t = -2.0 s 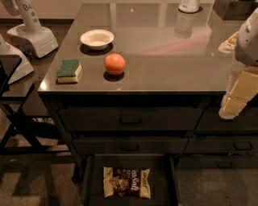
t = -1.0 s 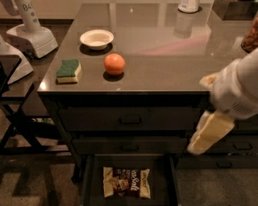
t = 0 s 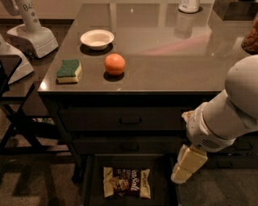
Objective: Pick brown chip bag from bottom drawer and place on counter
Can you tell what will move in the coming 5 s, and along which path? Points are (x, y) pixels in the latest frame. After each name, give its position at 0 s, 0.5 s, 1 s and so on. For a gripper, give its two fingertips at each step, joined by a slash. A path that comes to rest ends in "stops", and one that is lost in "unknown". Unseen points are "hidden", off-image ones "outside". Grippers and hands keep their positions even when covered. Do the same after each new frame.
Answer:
robot gripper: (177, 180)/(183, 116) (165, 197)/(174, 138) (154, 204)/(164, 154) (154, 203)/(164, 154) (153, 194)/(165, 151) (151, 190)/(165, 151) (151, 190)/(165, 153) (152, 193)/(165, 157) (149, 198)/(162, 163) (145, 202)/(157, 169) (139, 203)/(152, 172)

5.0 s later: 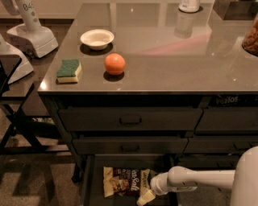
robot gripper: (139, 203)/(152, 172) (134, 200)/(146, 170) (131, 199)/(142, 169) (130, 199)/(140, 170) (131, 200)/(141, 170) (132, 199)/(140, 173) (133, 193)/(137, 179) (132, 192)/(134, 185) (132, 191)/(134, 185) (132, 190)/(134, 184) (133, 187)/(134, 181)

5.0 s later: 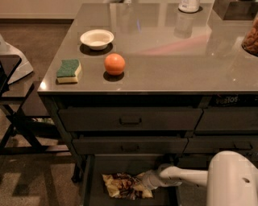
brown chip bag: (127, 186) (129, 185) (130, 184) (133, 185) (137, 185) (142, 186) (144, 185) (144, 184) (145, 181) (147, 174) (150, 165)
robot gripper: (133, 187)/(134, 181) (134, 185)/(135, 180) (136, 184)/(137, 179) (139, 183)/(140, 179) (143, 182)/(144, 178) (147, 180)/(148, 176) (152, 179)/(152, 174) (152, 177)/(153, 173) (152, 174)/(154, 169) (155, 167)/(157, 163) (159, 159)/(161, 154)

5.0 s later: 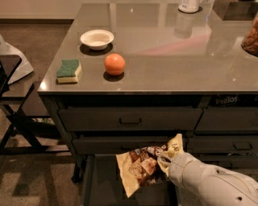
brown chip bag: (150, 165) (151, 163) (154, 154) (166, 139) (172, 132) (175, 124) (183, 106) (187, 102) (197, 87) (205, 78) (208, 74)
robot gripper: (159, 159)/(161, 154) (160, 156)/(162, 152) (163, 148)/(165, 143) (175, 132)/(177, 127) (181, 124)/(183, 119) (184, 116)/(187, 111) (191, 98)/(195, 92) (195, 93)/(198, 86) (206, 77)/(209, 70) (214, 66)/(217, 60) (216, 62)/(220, 56)

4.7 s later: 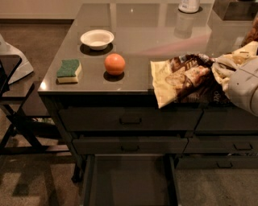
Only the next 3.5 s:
brown chip bag: (205, 78) (209, 72) (205, 66) (196, 60) (180, 57) (167, 56) (163, 56) (161, 56)
robot gripper: (214, 66)/(218, 60) (217, 60)/(220, 54) (213, 55)/(216, 50) (205, 50)/(207, 46) (189, 47)/(191, 43) (175, 46)/(177, 42) (172, 46)/(174, 42) (169, 46)/(172, 42)

